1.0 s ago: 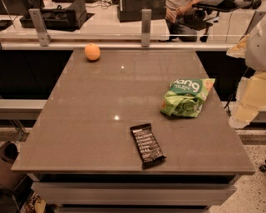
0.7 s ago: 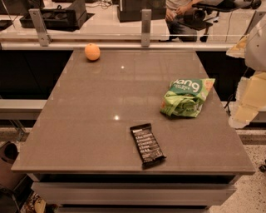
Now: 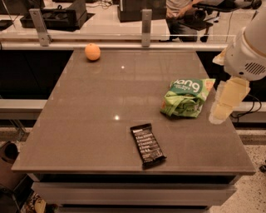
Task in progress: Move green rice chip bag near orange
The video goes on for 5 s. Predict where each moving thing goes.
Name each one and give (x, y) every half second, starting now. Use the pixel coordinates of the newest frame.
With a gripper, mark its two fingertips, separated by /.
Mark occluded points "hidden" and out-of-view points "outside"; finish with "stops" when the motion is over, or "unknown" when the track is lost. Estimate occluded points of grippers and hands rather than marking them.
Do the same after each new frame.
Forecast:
green rice chip bag: (186, 97) (186, 97) (186, 97) (186, 97) (186, 97) (186, 96) (186, 95) (186, 95) (186, 94) (185, 92) (185, 82)
robot gripper: (214, 121)/(213, 61) (203, 119)/(206, 64) (192, 117)/(198, 65) (181, 116)/(187, 67) (176, 116)/(182, 72) (173, 116)/(179, 78) (171, 116)/(176, 84) (172, 113)/(175, 93) (172, 112)/(175, 96) (172, 110)/(174, 93) (172, 98)/(175, 82)

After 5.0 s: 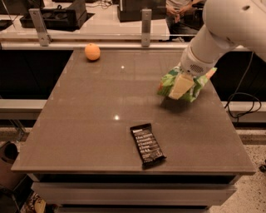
green rice chip bag: (185, 82) (180, 64) (167, 50) (152, 48) (138, 45) (133, 44) (131, 44) (127, 46) (122, 49) (122, 50) (121, 51)
robot gripper: (172, 98)/(175, 82) (168, 79)/(170, 65) (158, 64)/(160, 51) (144, 62)/(147, 48) (130, 59)/(133, 46) (126, 57)/(128, 45) (123, 56)/(126, 45) (119, 58)/(122, 46) (115, 60)/(118, 49) stops

